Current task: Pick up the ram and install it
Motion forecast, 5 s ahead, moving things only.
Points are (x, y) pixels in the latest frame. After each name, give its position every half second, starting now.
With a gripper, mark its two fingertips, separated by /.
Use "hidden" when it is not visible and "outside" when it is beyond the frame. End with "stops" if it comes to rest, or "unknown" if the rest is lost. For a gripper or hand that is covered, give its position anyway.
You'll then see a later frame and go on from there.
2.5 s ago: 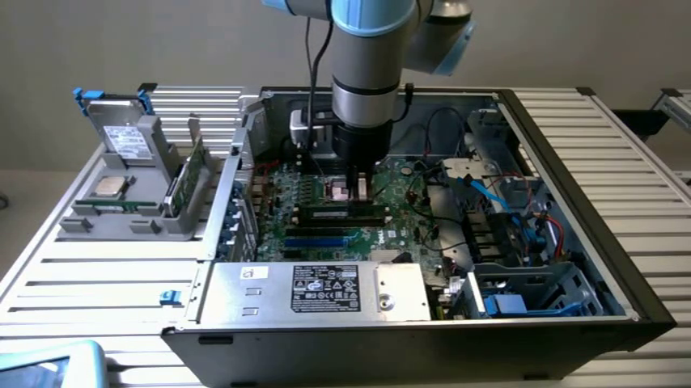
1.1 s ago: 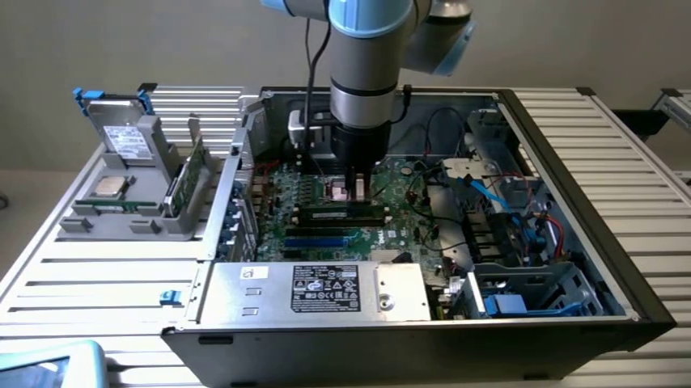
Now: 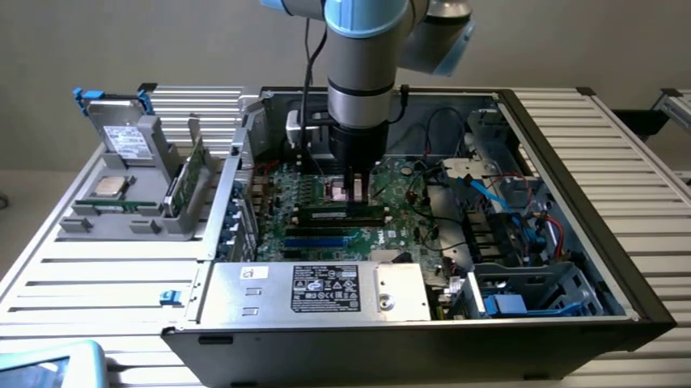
gripper: (353, 210)/(353, 212) (353, 210)/(353, 213) (354, 211)/(354, 213) (354, 211)/(354, 213) (354, 210)/(354, 214) (355, 206)/(356, 212) (364, 198)/(365, 204) stops

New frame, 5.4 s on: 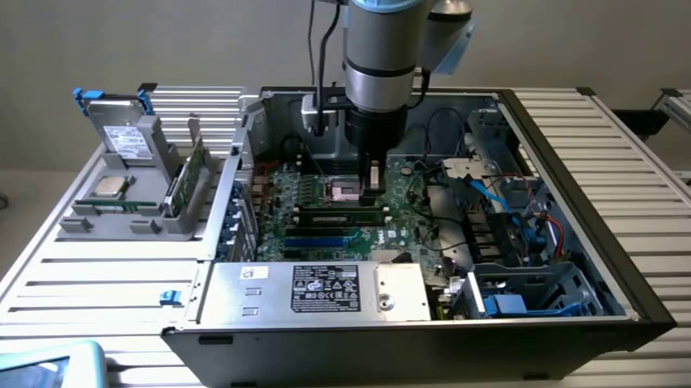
gripper: (366, 202)/(366, 203) (365, 206)/(365, 206) (364, 208)/(364, 208) (364, 208)/(364, 208) (364, 208)/(364, 209) (364, 209)/(364, 209) (364, 211)/(364, 211) (364, 211)/(364, 212) (362, 205)/(362, 205) (355, 204)/(355, 205) (347, 204)/(347, 205)

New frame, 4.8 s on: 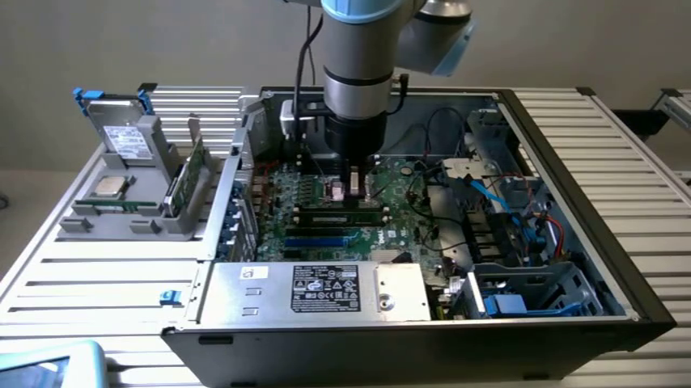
gripper: (350, 204)/(350, 205) (345, 204)/(345, 205) (344, 204)/(344, 205) (338, 204)/(338, 205) (332, 205)/(332, 205) (329, 206)/(329, 207) (328, 209)/(328, 210) (328, 212)/(328, 212) (328, 213)/(328, 213) (329, 205)/(329, 205) (338, 197)/(338, 198)

